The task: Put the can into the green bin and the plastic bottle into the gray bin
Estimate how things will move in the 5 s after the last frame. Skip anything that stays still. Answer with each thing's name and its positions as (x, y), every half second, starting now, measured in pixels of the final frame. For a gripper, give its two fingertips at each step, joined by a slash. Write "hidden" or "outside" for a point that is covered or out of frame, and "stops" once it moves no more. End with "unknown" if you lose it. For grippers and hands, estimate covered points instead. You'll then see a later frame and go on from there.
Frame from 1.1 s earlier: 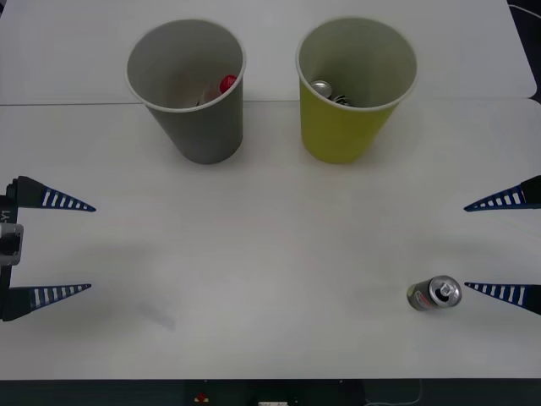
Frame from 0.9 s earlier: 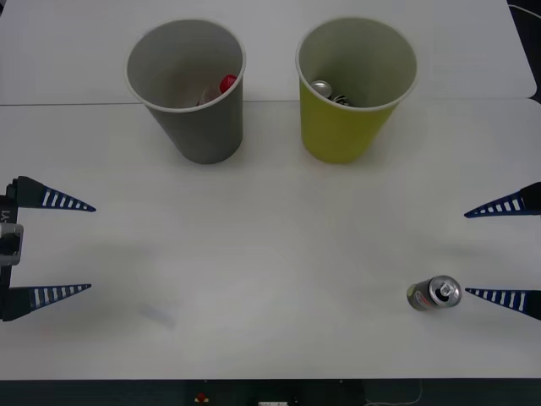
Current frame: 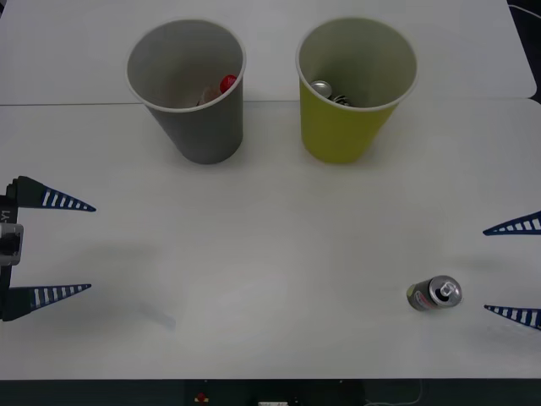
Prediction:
black Pepsi can: (434, 293) (434, 293) (434, 293) (434, 293) (434, 293) (434, 293) (434, 293) (434, 294) (433, 294) (436, 283) (439, 259)
robot's right gripper: (490, 304)/(488, 235) (502, 322)/(501, 253) (490, 329)/(495, 263) (464, 332)/(475, 271) (435, 326)/(449, 271) (416, 321)/(433, 270) (402, 316)/(420, 267) (405, 311)/(420, 273) (412, 293)/(413, 289) (417, 286)/(418, 283) (418, 270)/(420, 266)

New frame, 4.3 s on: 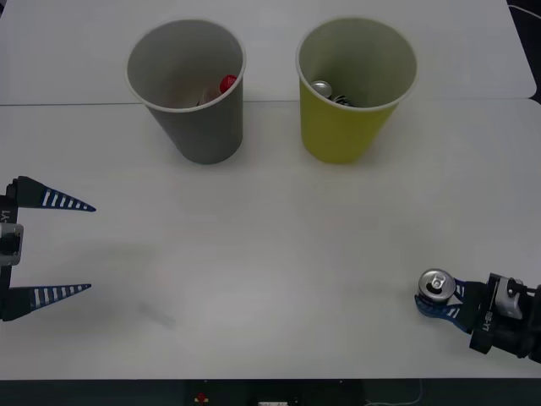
black Pepsi can: (435, 291) (438, 267) (441, 243) (443, 219) (443, 169) (476, 113) (455, 58) (420, 22) (381, 34) (353, 86) (356, 93)
robot's right gripper: (416, 289)/(417, 286) (418, 277)/(419, 273) (420, 250)/(422, 246) (418, 211)/(420, 208) (416, 158)/(419, 156) (449, 105)/(452, 104) (436, 53)/(439, 52) (400, 19)/(403, 17) (368, 19)/(372, 17) (347, 27)/(381, 10) (364, 33)/(401, 8)

